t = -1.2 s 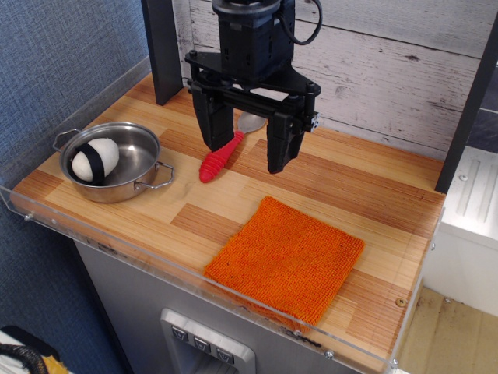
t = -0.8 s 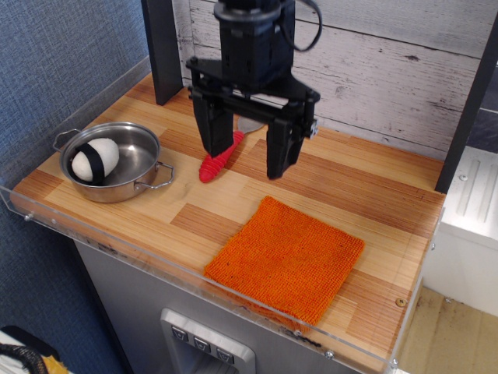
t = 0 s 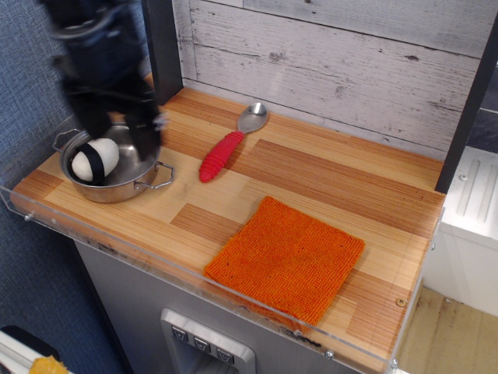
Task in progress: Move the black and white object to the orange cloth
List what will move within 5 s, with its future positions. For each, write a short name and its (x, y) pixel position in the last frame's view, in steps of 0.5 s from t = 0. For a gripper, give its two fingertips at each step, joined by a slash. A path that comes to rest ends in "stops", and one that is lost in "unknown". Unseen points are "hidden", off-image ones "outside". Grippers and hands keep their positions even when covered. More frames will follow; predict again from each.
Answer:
black and white sushi toy: (95, 161) (95, 161) (95, 161) (95, 161) (100, 161) (109, 163) (117, 125) (191, 149) (282, 219) (303, 249) (303, 257)
black robot gripper: (97, 136)/(146, 157) (53, 140)/(99, 158) (60, 146)/(105, 159) (67, 153)/(112, 160) (77, 162)/(122, 167) (90, 161)/(121, 166) (95, 119)/(127, 125) (169, 138)/(202, 148) (263, 207)/(297, 220) (271, 231)/(315, 248) (250, 223)/(307, 242)

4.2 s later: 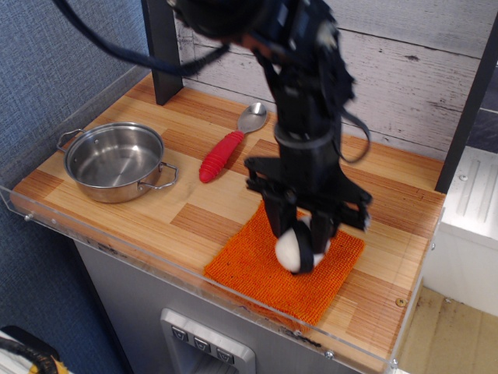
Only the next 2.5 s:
black and white sushi toy: (303, 245) (303, 252) (303, 260) stops
black robot gripper: (283, 235)/(320, 251) (262, 228)/(312, 245) (242, 220)/(304, 240) (220, 201)/(286, 221) (198, 176)/(261, 193) (180, 155)/(240, 171)

